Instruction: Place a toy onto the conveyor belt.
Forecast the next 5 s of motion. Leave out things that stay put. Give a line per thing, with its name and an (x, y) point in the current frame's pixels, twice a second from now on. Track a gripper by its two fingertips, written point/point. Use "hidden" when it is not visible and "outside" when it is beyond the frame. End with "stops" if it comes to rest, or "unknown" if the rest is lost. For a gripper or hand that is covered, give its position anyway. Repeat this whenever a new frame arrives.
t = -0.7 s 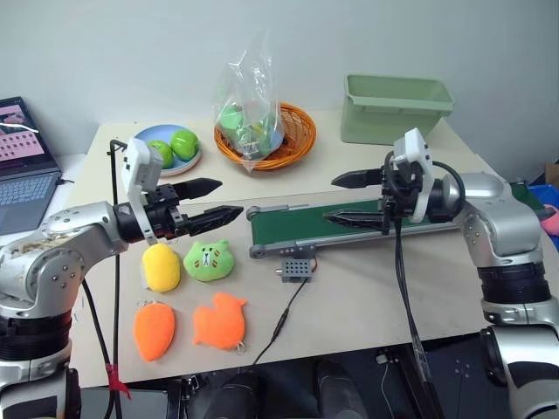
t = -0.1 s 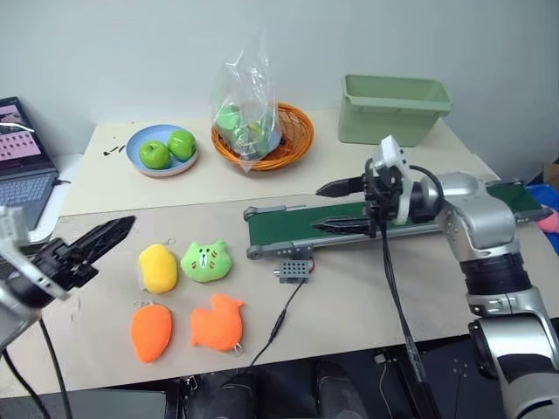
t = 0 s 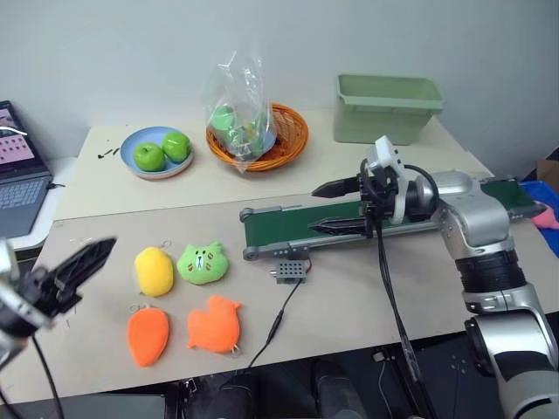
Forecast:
orange carrot plush toy: (151, 333) (151, 333) (151, 333) (159, 340) (161, 306) (167, 256) (195, 230) (234, 211) (249, 213) (260, 216) (279, 217)
left gripper: (109, 250)/(117, 237) (125, 282)/(132, 268) (142, 315)/(146, 298) (154, 333)/(158, 321) (165, 297)/(169, 296) (178, 248)/(180, 259) (209, 224)/(207, 237) (251, 208)/(245, 220) (263, 205)/(256, 222) (273, 203)/(266, 227) (273, 199)/(269, 233)
right gripper: (311, 194)/(307, 226) (315, 195)/(311, 227) (320, 195)/(315, 228) (321, 197)/(316, 229) (318, 197)/(313, 230) (318, 197)/(312, 230) (324, 198)/(317, 231) (332, 200)/(323, 234) (336, 200)/(326, 232) stops

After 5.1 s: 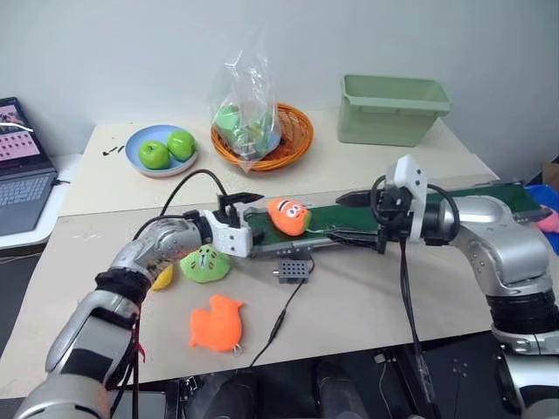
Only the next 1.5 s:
orange carrot plush toy: (288, 216) (331, 209) (371, 204) (408, 198)
left gripper: (265, 196)/(265, 234) (235, 189)/(252, 224) (200, 193)/(224, 211) (204, 190)/(228, 207)
right gripper: (335, 201)/(323, 233) (328, 196)/(319, 229) stops

